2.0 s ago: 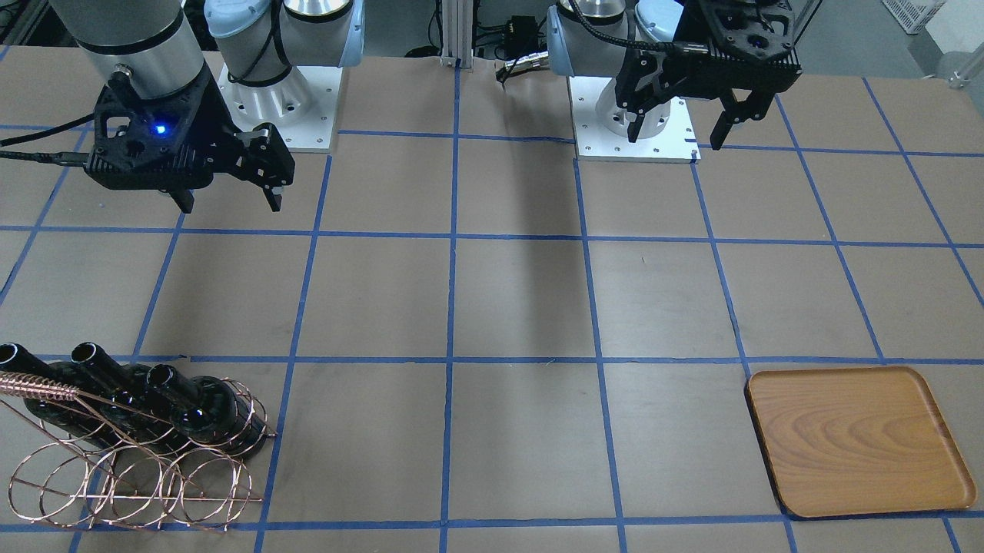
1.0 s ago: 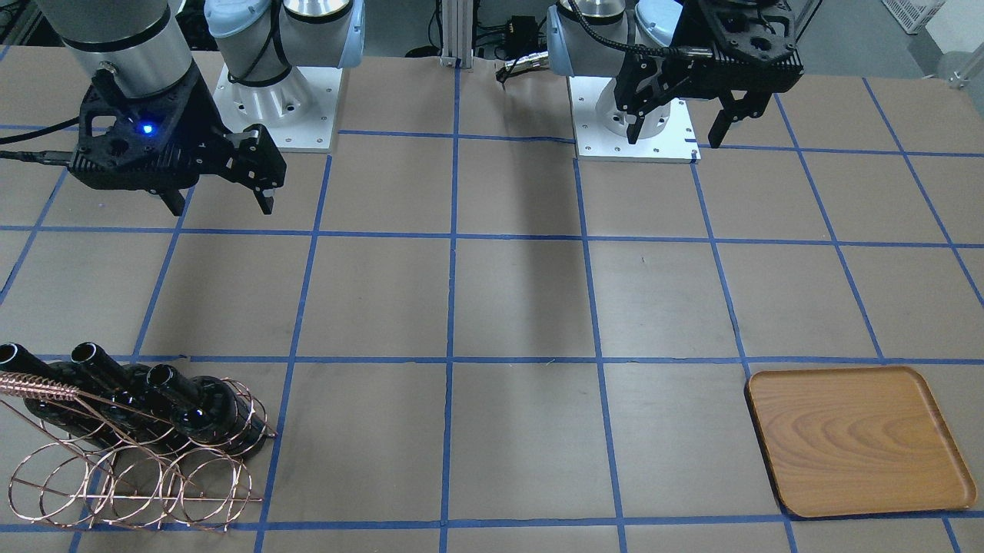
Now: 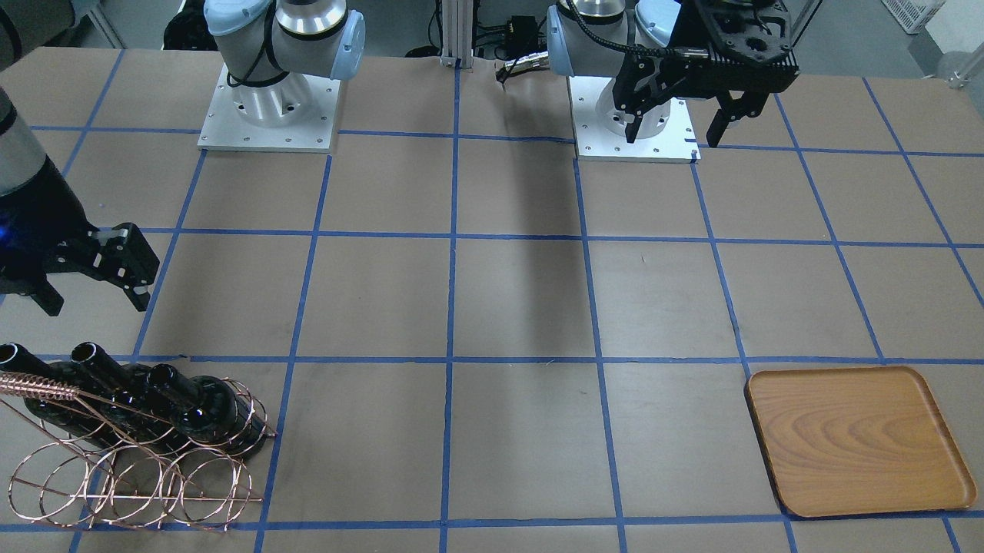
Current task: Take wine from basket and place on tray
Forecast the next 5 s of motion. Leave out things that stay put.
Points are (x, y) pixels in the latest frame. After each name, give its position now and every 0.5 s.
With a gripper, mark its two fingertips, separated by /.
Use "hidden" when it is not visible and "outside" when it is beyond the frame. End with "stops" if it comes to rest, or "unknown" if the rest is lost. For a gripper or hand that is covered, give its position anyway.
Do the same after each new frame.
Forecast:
dark wine bottle: (132, 396) (132, 396) (132, 396) (132, 396) (132, 396) (132, 396) (132, 396) (130, 393) (123, 381) (116, 368) (120, 350)
robot's right gripper: (135, 298)/(47, 301) (109, 339)/(28, 343) (116, 350)/(44, 354) (116, 354)/(57, 357) (113, 359)/(63, 362) (108, 365)/(64, 367) (104, 373)/(59, 376) (102, 376)/(71, 378) (103, 376)/(73, 378) (77, 350)/(45, 352) (67, 282)/(32, 284)

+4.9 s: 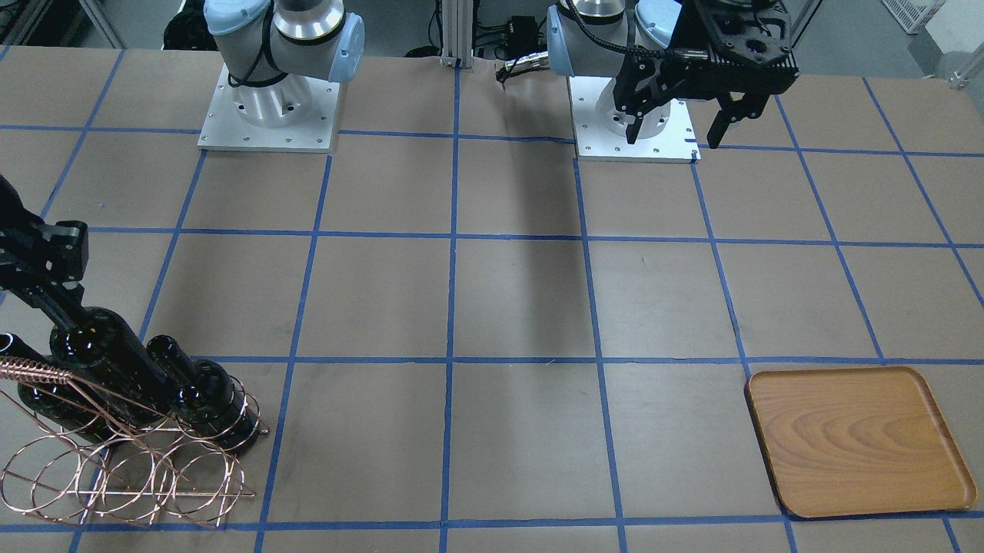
dark wine bottle: (111, 358) (159, 313) (226, 285) (331, 291) (436, 298) (462, 299) (467, 299) stops
robot's left gripper: (705, 145)/(632, 139) (705, 145)/(632, 139) (706, 145)/(632, 140) (708, 144)/(634, 139) (729, 146)/(654, 140) (739, 146)/(664, 139) (737, 146)/(663, 139) (737, 150)/(664, 143) (741, 161)/(669, 157) (739, 165)/(668, 161) (712, 171)/(644, 170)
robot's right gripper: (66, 298)/(31, 300) (91, 210)/(56, 212) (208, 217)/(177, 216) (367, 243)/(340, 239) (455, 245)/(431, 240) (481, 241)/(459, 236) (482, 240)/(460, 235) (486, 244)/(458, 238) (512, 240)/(446, 226) (463, 227)/(385, 221) (340, 237)/(252, 239)

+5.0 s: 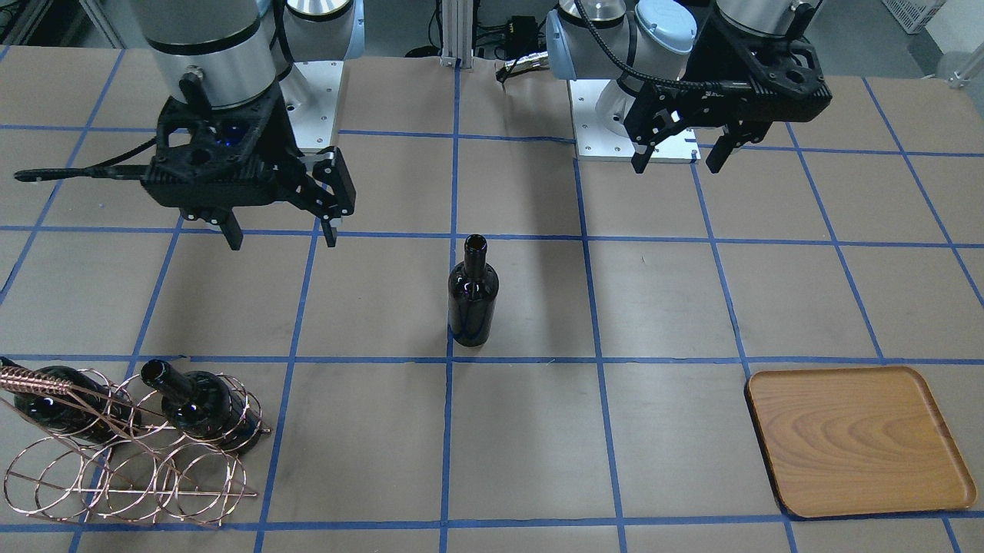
dark wine bottle: (472, 298) (472, 298) (472, 298) (472, 298) (472, 298) (472, 298) (472, 298) (469, 298) (548, 291) (628, 284) (711, 282)
robot's left gripper: (704, 170)/(637, 169) (630, 187)/(563, 189) (561, 205)/(491, 212) (516, 249)/(447, 255) (507, 252)/(442, 259) (503, 252)/(444, 258) (489, 259)/(452, 263) (480, 264)/(457, 265) (500, 255)/(477, 257) (608, 239)/(582, 241) (757, 250)/(731, 249)
robot's right gripper: (332, 238)/(244, 240) (292, 234)/(202, 242) (291, 226)/(203, 234) (292, 224)/(204, 233) (291, 222)/(204, 231) (292, 216)/(205, 225) (295, 217)/(210, 226) (297, 216)/(213, 225) stops

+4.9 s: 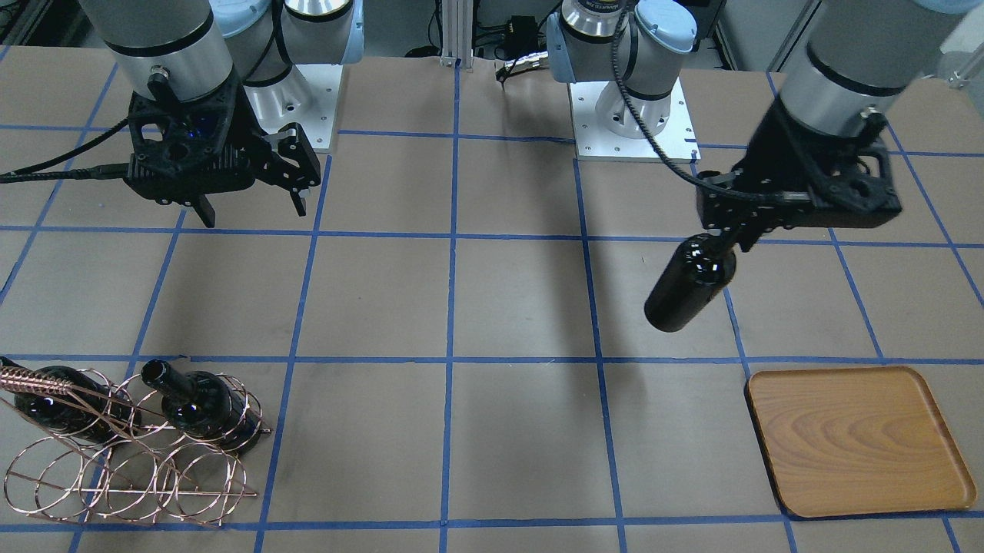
dark wine bottle: (693, 278) (787, 298) (857, 321) (872, 349) (884, 368) (885, 374) (881, 389) (874, 396) (865, 395) (855, 394) (850, 393)
robot's left gripper: (730, 246)/(704, 245) (859, 269)/(834, 266) (927, 293)/(900, 289) (950, 322)/(922, 318) (951, 337)/(924, 333) (951, 345)/(925, 341) (942, 369)/(917, 365) (930, 376)/(906, 372) (916, 372)/(893, 368) (910, 374)/(887, 369) (906, 375)/(883, 371)
robot's right gripper: (298, 208)/(212, 217) (296, 205)/(210, 214) (297, 206)/(212, 215) (299, 209)/(215, 218) (298, 210)/(215, 219) (297, 210)/(214, 219) (297, 209)/(214, 218) (297, 208)/(214, 216) (297, 207)/(214, 214) (295, 189)/(210, 197) (297, 177)/(212, 185)

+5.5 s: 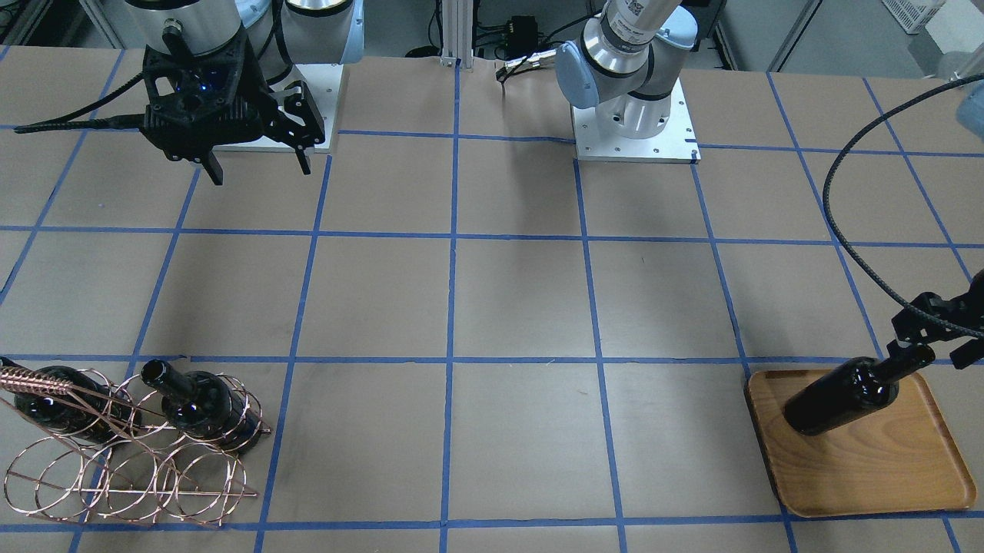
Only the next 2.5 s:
robot's left gripper: (935, 368)/(885, 360) (971, 331)/(893, 319) (876, 279)/(796, 272) (763, 236)/(687, 236) (718, 216)/(643, 215) (718, 210)/(643, 211)

